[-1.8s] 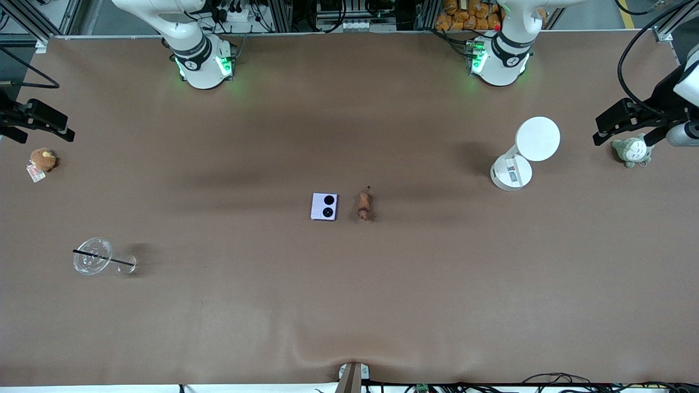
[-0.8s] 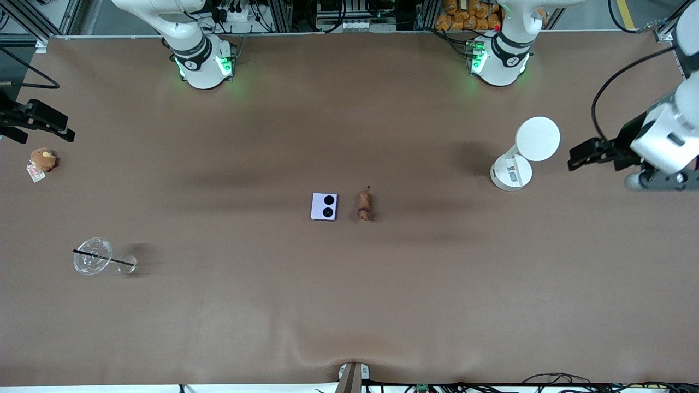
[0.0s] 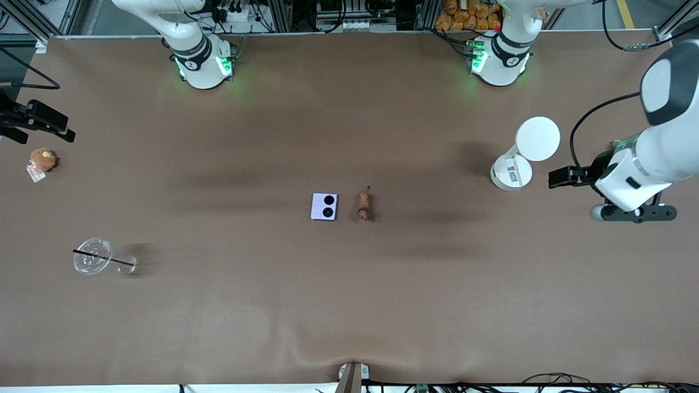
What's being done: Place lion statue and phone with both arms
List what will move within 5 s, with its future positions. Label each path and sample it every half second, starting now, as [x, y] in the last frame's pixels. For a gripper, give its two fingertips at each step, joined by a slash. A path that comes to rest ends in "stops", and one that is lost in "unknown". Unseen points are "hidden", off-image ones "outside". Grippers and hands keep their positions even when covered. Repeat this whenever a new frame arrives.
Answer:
robot's left gripper: [552, 186]/[592, 185] [532, 192]/[573, 191] [460, 192]/[499, 191] [392, 202]/[427, 201] [365, 211]/[397, 207] [348, 208]/[378, 206] [349, 208]/[375, 206] [357, 211]/[371, 210] [367, 212]/[378, 211] [393, 191]/[404, 190] [425, 180]/[437, 179]
robot's right gripper: [29, 140]/[72, 138] [29, 140]/[73, 138] [32, 145]/[76, 143] [39, 152]/[82, 150] [34, 157]/[76, 156] [43, 168]/[85, 167] [56, 180]/[97, 177] [95, 193]/[135, 187] [151, 216]/[189, 205] [188, 217]/[222, 206] [237, 216]/[267, 205]

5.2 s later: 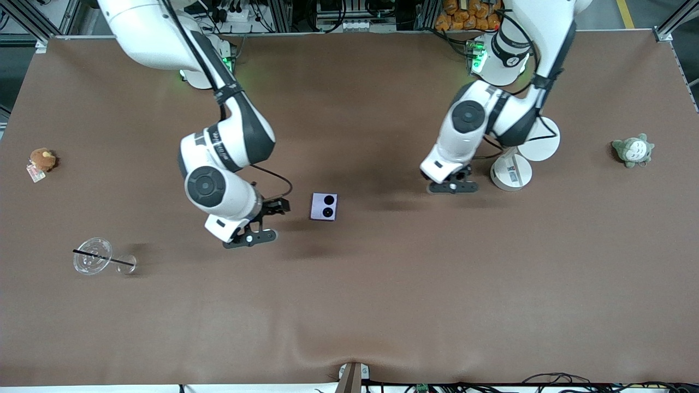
lavender flip phone: [324, 206] [324, 206] [324, 206] [324, 206] [324, 206] [324, 206] [324, 206] [324, 208] [316, 223] [246, 260] [204, 266]
robot's left gripper: [435, 183]/[446, 182] [457, 183]/[468, 183] [459, 178]/[470, 179] [454, 176]/[476, 177] [459, 187]/[489, 188] [480, 194]/[514, 192] [553, 205]/[593, 201] [579, 185]/[622, 180] [595, 167]/[638, 159] [586, 168]/[630, 164] [582, 168]/[625, 165]
robot's right gripper: [250, 217]/[281, 210] [289, 212]/[318, 214] [302, 205]/[331, 209] [306, 206]/[334, 210] [306, 211]/[334, 213] [308, 212]/[335, 214] [308, 212]/[336, 216] [308, 212]/[334, 216] [304, 226]/[328, 230] [235, 271]/[261, 271] [163, 284]/[190, 282]

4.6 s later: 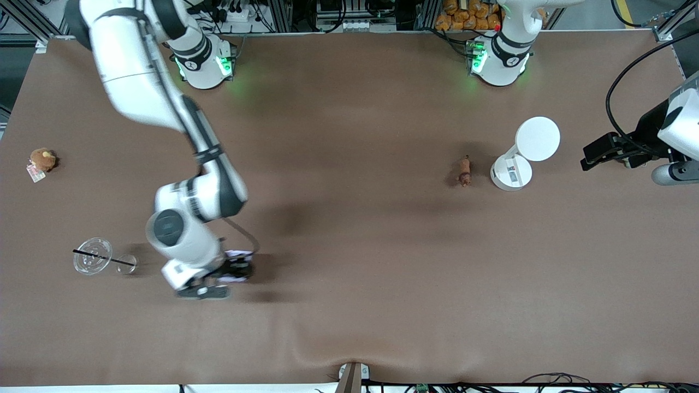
lavender flip phone: [235, 265] [199, 266] [168, 266] stops
robot's left gripper: [586, 168]/[630, 164] [581, 168]/[624, 165] [597, 157]/[642, 154] [597, 150]/[643, 147] [603, 147]/[648, 143] [606, 136]/[650, 133] [606, 135]/[652, 136] [606, 137]/[650, 135] [604, 137]/[650, 137] [609, 137]/[656, 137] [611, 137]/[658, 138]
robot's right gripper: [221, 275]/[247, 276] [159, 282]/[185, 281] [151, 275]/[177, 275] [146, 274]/[171, 275] [144, 276]/[173, 276] [141, 278]/[171, 277] [123, 261]/[157, 259] [75, 220]/[117, 216] [53, 168]/[99, 164] [36, 134]/[78, 132] [32, 132]/[76, 131]

